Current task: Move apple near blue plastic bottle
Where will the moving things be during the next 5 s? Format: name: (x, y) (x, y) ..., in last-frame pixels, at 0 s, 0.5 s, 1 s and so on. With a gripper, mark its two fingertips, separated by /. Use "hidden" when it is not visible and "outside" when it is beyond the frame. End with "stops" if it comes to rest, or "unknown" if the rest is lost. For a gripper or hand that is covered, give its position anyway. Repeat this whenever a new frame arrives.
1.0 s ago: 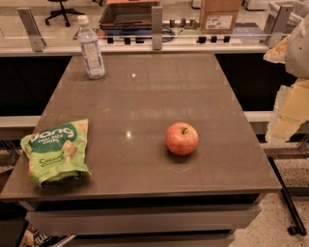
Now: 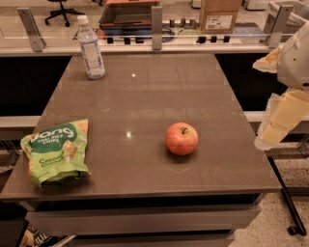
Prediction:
red apple: (182, 138) (182, 138) (182, 138) (182, 138) (181, 139) (181, 139) (180, 140) (179, 139) (179, 136) (181, 106) (175, 77)
robot gripper: (253, 66)/(258, 146) (233, 82)/(237, 155) (220, 92)/(222, 159) (200, 97)/(202, 162) (188, 106)/(190, 159) (180, 116)/(181, 154) (176, 121)/(177, 152) (175, 119)/(176, 151) (175, 116)/(176, 147) (178, 87)/(176, 115) (174, 60)/(167, 83)

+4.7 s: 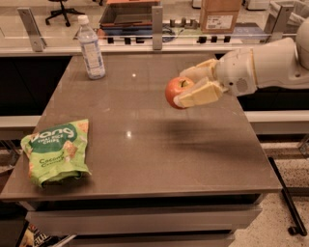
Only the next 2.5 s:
red apple: (182, 93) (172, 70) (155, 58) (141, 63) (134, 66) (131, 68)
robot gripper: (180, 75)/(175, 101) (171, 53)/(163, 75) (155, 43)/(146, 62) (141, 49)/(132, 67) (133, 53)/(125, 69) (130, 55)/(122, 71)

